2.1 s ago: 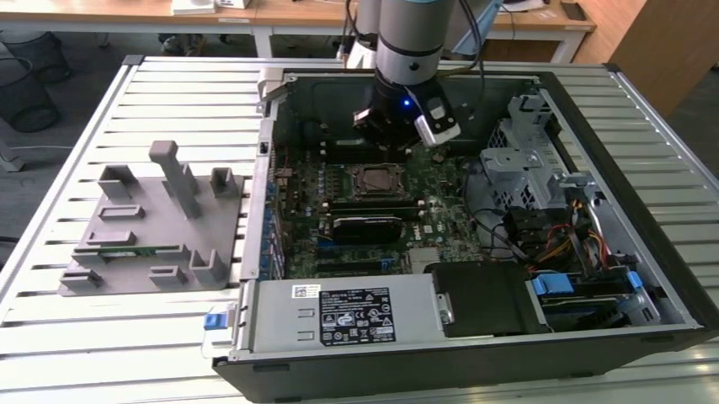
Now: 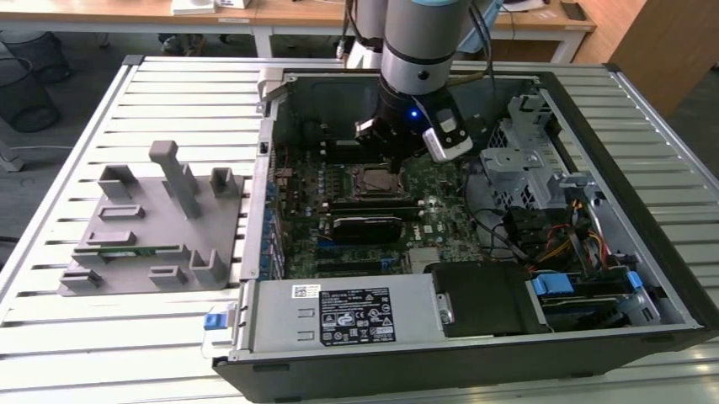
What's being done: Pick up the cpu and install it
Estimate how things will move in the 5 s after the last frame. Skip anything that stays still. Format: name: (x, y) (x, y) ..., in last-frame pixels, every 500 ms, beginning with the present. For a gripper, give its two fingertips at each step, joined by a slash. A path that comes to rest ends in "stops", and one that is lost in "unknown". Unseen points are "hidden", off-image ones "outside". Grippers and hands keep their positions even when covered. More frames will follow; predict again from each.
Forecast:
gripper: (393, 173)/(393, 173) (394, 172)/(393, 172) (395, 178)/(394, 178) (396, 185)/(395, 185) (390, 186)/(389, 187) (388, 191)/(387, 191) (380, 192)/(379, 192) (375, 192)/(374, 192) stops

